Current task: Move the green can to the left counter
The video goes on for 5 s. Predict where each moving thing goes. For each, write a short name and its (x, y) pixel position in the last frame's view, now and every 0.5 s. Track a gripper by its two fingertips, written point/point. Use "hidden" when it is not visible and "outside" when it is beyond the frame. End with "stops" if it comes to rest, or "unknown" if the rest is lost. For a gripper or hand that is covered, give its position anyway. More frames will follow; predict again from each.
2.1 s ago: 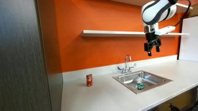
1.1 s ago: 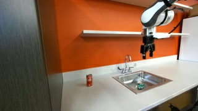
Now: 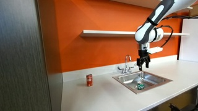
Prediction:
gripper: (147, 68)/(141, 70) (147, 72)/(141, 75) (146, 76)/(140, 79) (144, 79)/(139, 82) (143, 80)/(138, 83) (143, 81)/(138, 85) (144, 83)/(139, 86) (144, 83)/(139, 87) (144, 85)/(139, 87) stops

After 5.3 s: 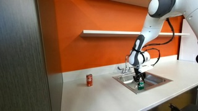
green Sprite can: (141, 85) (138, 81) (135, 77) (132, 74) (126, 79) (122, 83) (121, 85) (122, 87) (122, 88) stops
gripper: (143, 83)/(139, 85) (142, 77)/(138, 79) (140, 70)/(136, 72) (134, 70)/(130, 72) (127, 74)/(124, 77) (123, 78)/(120, 81) (123, 80)/(120, 84) (123, 81)/(121, 85) (124, 82)/(121, 86) stops

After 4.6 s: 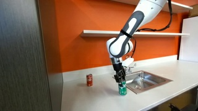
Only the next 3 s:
gripper: (124, 82)/(122, 86) (124, 82)/(122, 86) (125, 81)/(121, 86) (123, 78)/(120, 84) (122, 74)/(118, 79) (124, 71)/(120, 75) (132, 65)/(127, 69)

